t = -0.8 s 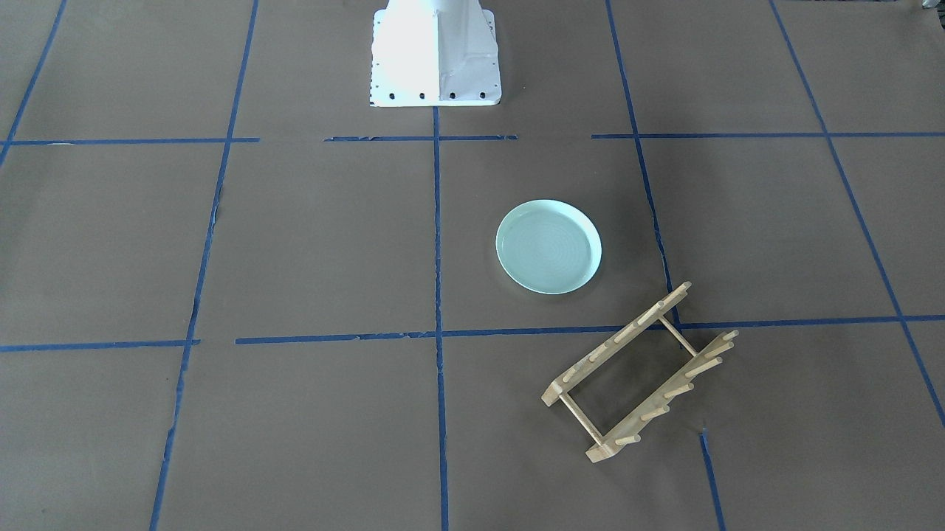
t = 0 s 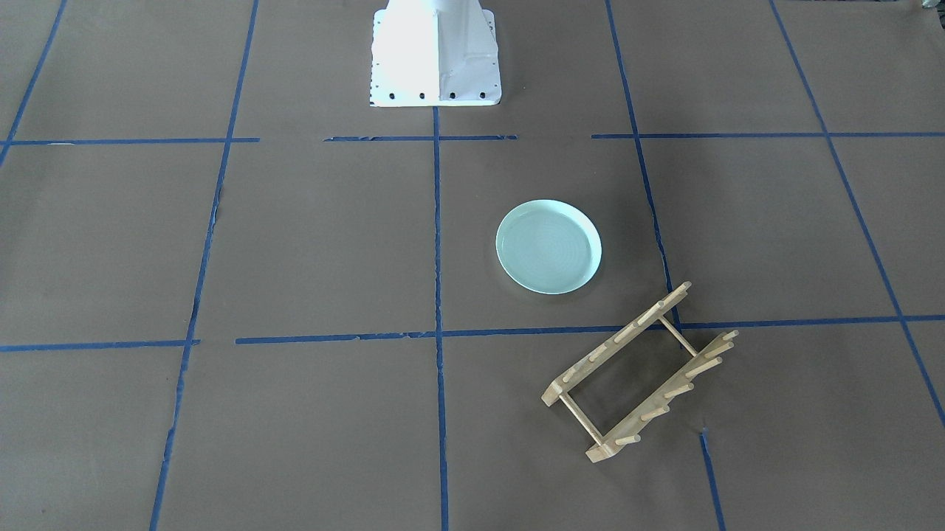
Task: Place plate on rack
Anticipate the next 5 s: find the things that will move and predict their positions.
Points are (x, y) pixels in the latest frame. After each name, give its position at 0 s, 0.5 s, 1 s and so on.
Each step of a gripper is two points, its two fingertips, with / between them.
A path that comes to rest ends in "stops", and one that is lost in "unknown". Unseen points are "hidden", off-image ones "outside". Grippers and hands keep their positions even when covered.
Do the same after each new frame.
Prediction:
light green plate: (548, 246) (548, 246) (548, 246) (548, 246) (548, 246) (548, 246) (548, 246) (548, 246) (549, 263) (566, 290) (609, 325)
robot's left gripper: outside outside (914, 207)/(860, 211) (688, 216)/(638, 228) (555, 232)/(510, 247) (524, 244)/(480, 259) (519, 258)/(481, 269) (505, 266)/(497, 268) (504, 273)/(502, 273) (525, 278)/(524, 278) (634, 313)/(633, 313)

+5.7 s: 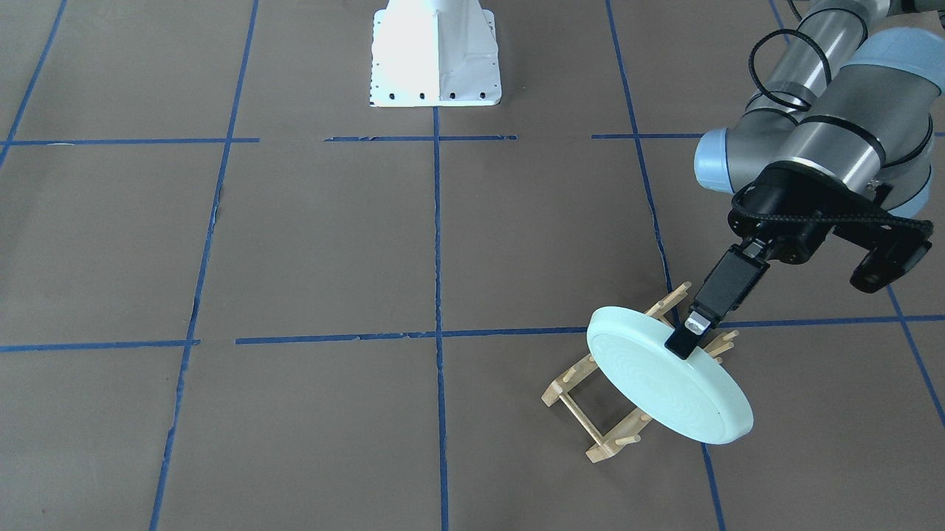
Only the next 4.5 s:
light green plate: (669, 375) (657, 377) (645, 379) (638, 384) (634, 390) (627, 391) (620, 392) stops
robot's left gripper: (670, 357)/(670, 357) (640, 353)/(640, 353) (633, 363)/(632, 363) (626, 372)/(626, 372) (623, 375)/(619, 374) (644, 371)/(623, 367) (742, 346)/(691, 350) outside/(870, 315) outside outside

